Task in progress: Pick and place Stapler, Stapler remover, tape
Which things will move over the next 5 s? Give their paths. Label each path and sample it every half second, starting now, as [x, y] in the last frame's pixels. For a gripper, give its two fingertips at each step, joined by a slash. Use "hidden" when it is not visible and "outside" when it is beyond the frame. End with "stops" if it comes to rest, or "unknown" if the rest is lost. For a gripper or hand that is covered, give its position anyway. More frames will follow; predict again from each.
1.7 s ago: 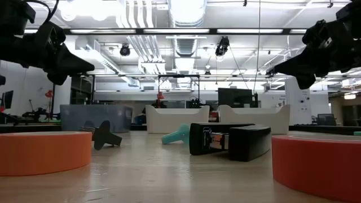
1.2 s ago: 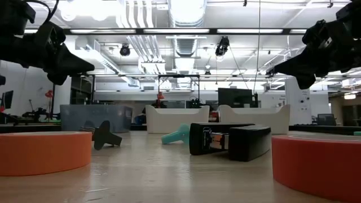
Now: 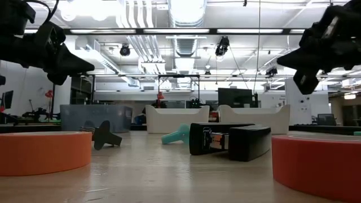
yellow staple remover: hidden hidden hidden hidden hidden hidden hidden hidden hidden [333, 108] [265, 81]
robot's right gripper: [278, 63]/[278, 63] [303, 34]/[303, 34] [343, 33]/[343, 33] outside outside outside outside outside outside [337, 102]/[328, 100] [259, 75]/[258, 72]

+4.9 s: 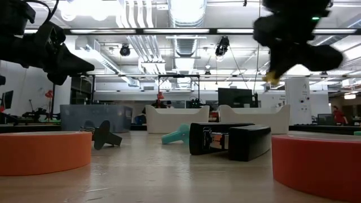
yellow staple remover: [271, 78] [246, 91] hidden hidden hidden hidden hidden hidden hidden hidden hidden
robot's right gripper: [273, 77]/[269, 73] [243, 89]/[244, 87] [260, 117]/[261, 115] [255, 118]/[257, 115] [245, 104]/[249, 101] [221, 79]/[220, 83] [229, 93]/[223, 96] [302, 97]/[279, 103] [341, 138]/[310, 136] [335, 140]/[306, 137] [300, 122]/[284, 117]

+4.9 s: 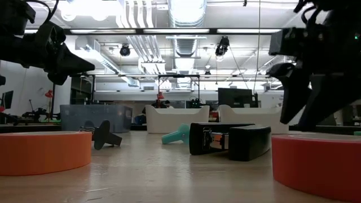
green staple remover: hidden hidden hidden [278, 133] [241, 98] [248, 104] hidden hidden hidden hidden hidden
robot's right gripper: [300, 128]/[285, 122] [318, 141]/[298, 135] [313, 146]/[300, 141] [280, 135]/[276, 133] [243, 100]/[243, 99] [248, 107]/[250, 107] [252, 123]/[254, 122] [245, 116]/[249, 115] [234, 86]/[233, 90] [240, 90]/[230, 93] [222, 106]/[210, 109]

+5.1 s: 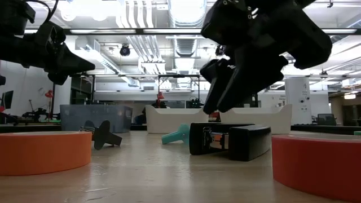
black stapler: [230, 141] [231, 140] [236, 132] [238, 103] [239, 80] [242, 85] [246, 98] [250, 110] hidden hidden hidden
robot's right gripper: [221, 109]/[209, 112] [228, 133]/[217, 132] [232, 135]/[230, 135] [231, 100]/[230, 100] [228, 75]/[229, 75] [243, 90]/[244, 90] [242, 103]/[243, 103] [245, 116]/[245, 116] [243, 113]/[245, 111] [237, 76]/[237, 78] [244, 58]/[241, 62]

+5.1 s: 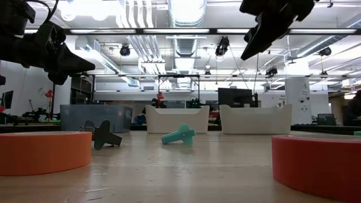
green tape roll: [359, 137] [359, 137] [359, 137] [359, 137] [360, 137] [360, 137] [356, 135] [316, 108] [258, 82] [203, 67] [197, 80]
robot's right gripper: [247, 55]/[244, 59] [269, 41]/[264, 47] [314, 67]/[303, 74] outside/[347, 124] outside outside outside [304, 112]/[298, 113] [230, 82]/[227, 83] [199, 69]/[198, 69] [195, 77]/[195, 77]

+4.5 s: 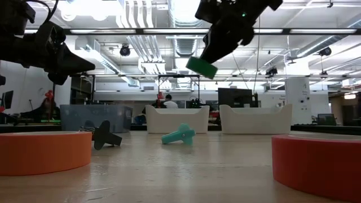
green tape roll: [201, 67] [197, 81] [192, 96] [190, 108] [190, 113] hidden hidden hidden hidden hidden hidden
robot's right gripper: [198, 69]/[197, 70] [195, 78]/[196, 78] [191, 92]/[192, 92] [190, 109]/[191, 109] [191, 113]/[192, 112] [190, 113]/[193, 112] [195, 104]/[197, 104] [208, 97]/[206, 97] [259, 92]/[249, 93] [320, 77]/[298, 84] outside

